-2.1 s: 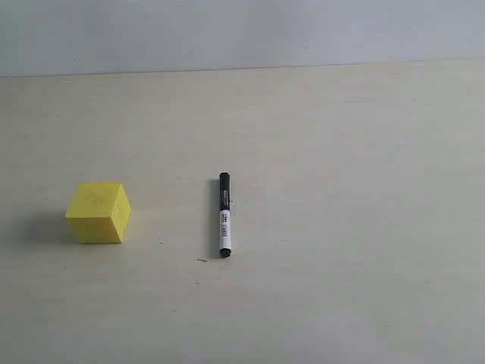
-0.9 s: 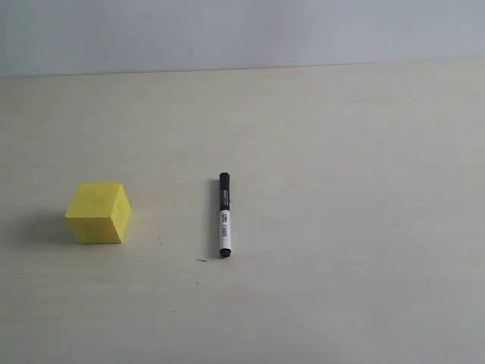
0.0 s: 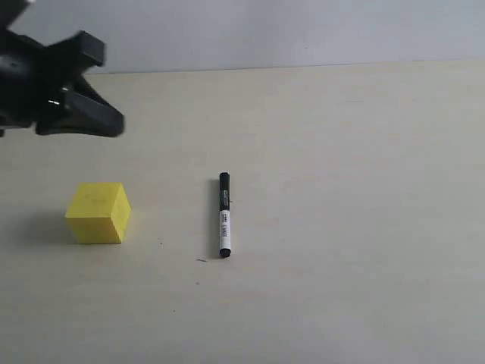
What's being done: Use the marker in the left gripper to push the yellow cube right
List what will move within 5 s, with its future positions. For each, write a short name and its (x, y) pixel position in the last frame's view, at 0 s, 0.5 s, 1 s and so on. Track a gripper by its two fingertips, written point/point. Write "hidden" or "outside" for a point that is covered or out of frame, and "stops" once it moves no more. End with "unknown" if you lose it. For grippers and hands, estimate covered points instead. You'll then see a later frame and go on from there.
black and white marker: (225, 215) (225, 215) (225, 215) (225, 215) (225, 215) (232, 181) (243, 126) (2, 26) (3, 197) (17, 212) (12, 230)
robot's left gripper: (125, 133)/(126, 133) (197, 200)/(197, 200) (200, 219)/(235, 224) (211, 222)/(246, 227) (210, 226)/(246, 231) (221, 235)/(235, 237) (219, 151)/(234, 156) outside outside outside outside

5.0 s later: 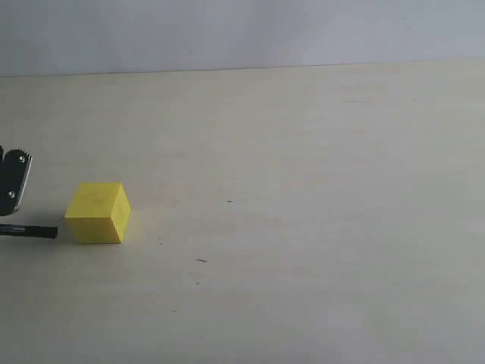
yellow cube: (99, 212) (105, 212) (138, 212) (173, 208) (195, 207) (216, 206) (224, 206) (224, 206) (224, 206) (242, 207) (273, 208)
black and white marker: (12, 230) (14, 215) (53, 213) (92, 210) (103, 208) (115, 205) (150, 216) (142, 213) (147, 207) (168, 203) (200, 201)
robot's left gripper: outside outside (7, 209)/(2, 223) (52, 203)/(46, 217) (106, 197)/(101, 212) (91, 200)/(87, 214) (126, 208)/(120, 222) (115, 210)/(112, 225) (102, 206)/(102, 219) (133, 213)/(132, 227) (160, 200)/(160, 214)

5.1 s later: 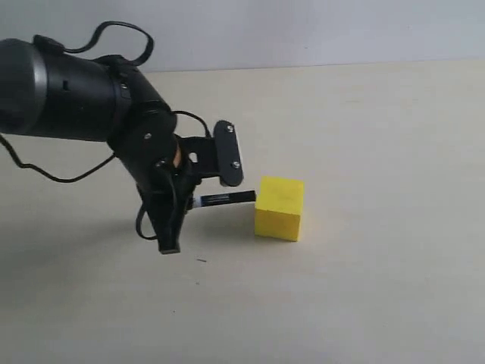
yellow cube: (279, 208) (302, 213) (330, 212) (340, 217) (352, 221) (365, 221) (376, 221) (384, 224) (395, 226) (398, 226) (401, 225)
black and white marker: (206, 201) (189, 202) (248, 204) (257, 209) (243, 215) (270, 230) (293, 237) (304, 221) (317, 219) (320, 227) (323, 235)
robot's left gripper: (181, 201)/(182, 215) (164, 203)/(165, 217) (200, 206)/(201, 219) (240, 218)/(241, 233) (226, 214)/(227, 228) (224, 214)/(226, 228) (258, 233)/(259, 248) (280, 236)/(282, 251) (294, 214)/(297, 229) (269, 223)/(272, 238) (295, 236)/(297, 251)

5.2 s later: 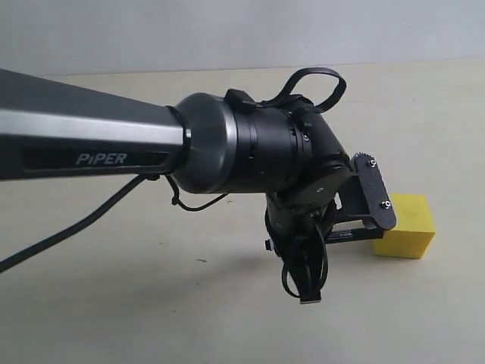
black and white marker: (324, 238) (265, 190) (219, 157) (222, 181) (221, 189) (221, 190) (221, 193) (221, 197) (218, 201) stops
robot's left gripper: (297, 240)/(299, 256) (268, 221)/(272, 236) (203, 183)/(218, 184) (213, 210)/(227, 210) (213, 214)/(227, 214) (214, 215)/(228, 215) (216, 218)/(230, 217) (215, 222)/(232, 221) (211, 189)/(246, 191) (215, 130)/(216, 130) (113, 180)/(113, 180)

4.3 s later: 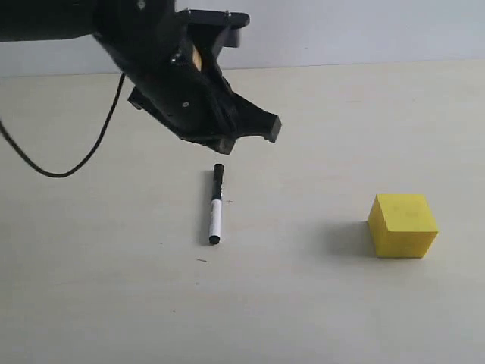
robot's left gripper: (226, 151)/(227, 151) (151, 139)/(152, 140) (102, 191)/(102, 191) (96, 186)/(97, 187) outside outside outside outside outside outside outside

